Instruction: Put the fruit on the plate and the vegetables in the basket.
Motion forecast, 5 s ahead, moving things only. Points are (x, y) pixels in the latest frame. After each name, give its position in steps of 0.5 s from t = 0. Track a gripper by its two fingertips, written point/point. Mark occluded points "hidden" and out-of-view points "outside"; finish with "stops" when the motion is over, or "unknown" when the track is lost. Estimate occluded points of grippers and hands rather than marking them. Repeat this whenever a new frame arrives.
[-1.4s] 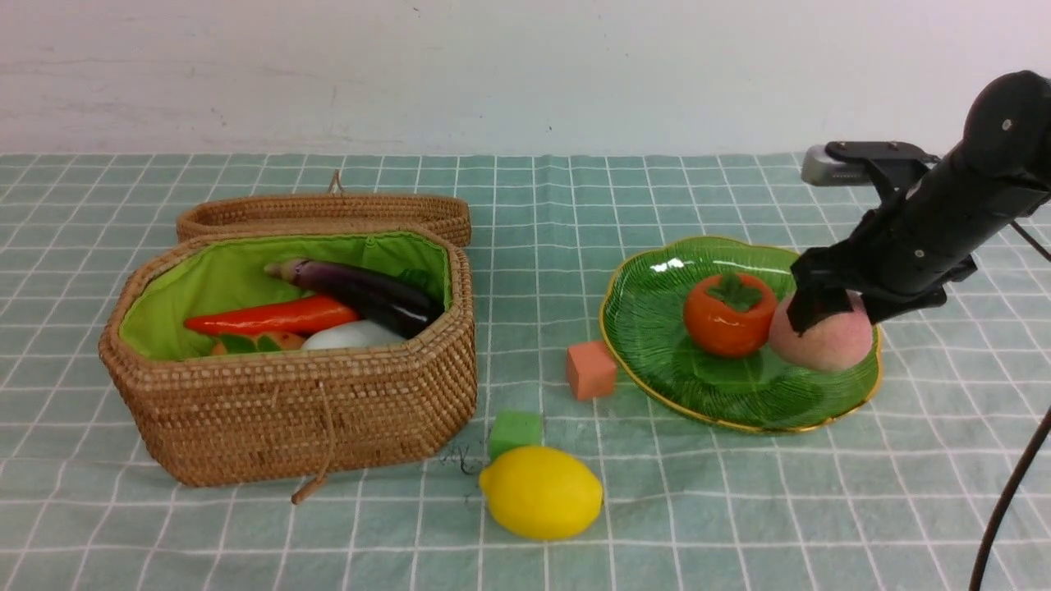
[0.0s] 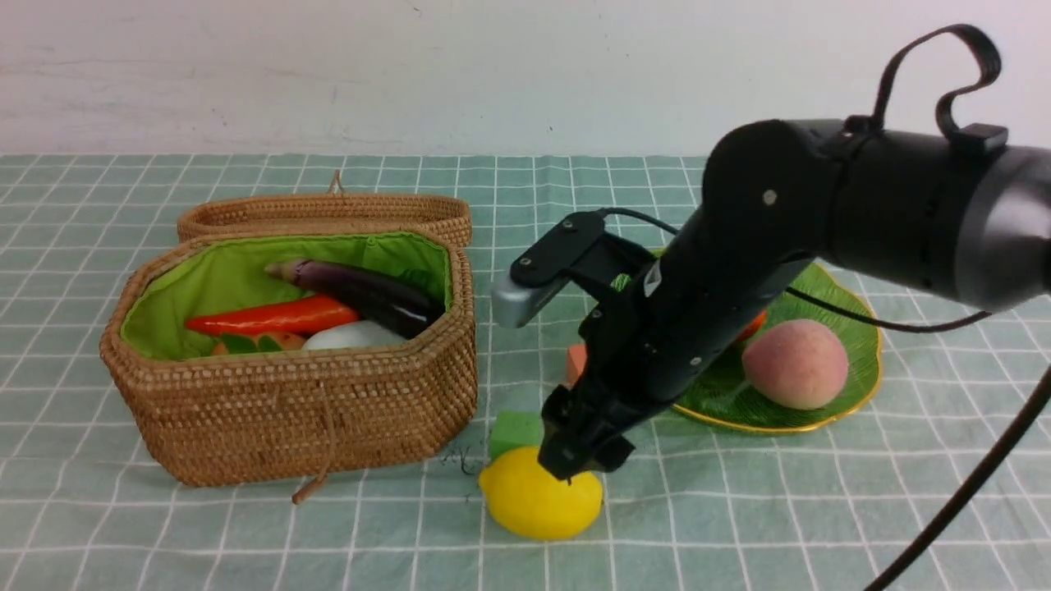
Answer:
pink peach: (795, 364) (768, 382) stops
yellow lemon: (542, 492) (534, 496) (596, 387) (661, 293) (674, 350) stops
robot's right gripper: (550, 466)/(594, 404) (520, 540)/(556, 474) (540, 512)/(575, 447) (653, 306)/(707, 275) (643, 359)/(701, 343) (685, 319)/(750, 300) (894, 349)/(909, 344) (1044, 468)/(1044, 468) outside outside outside

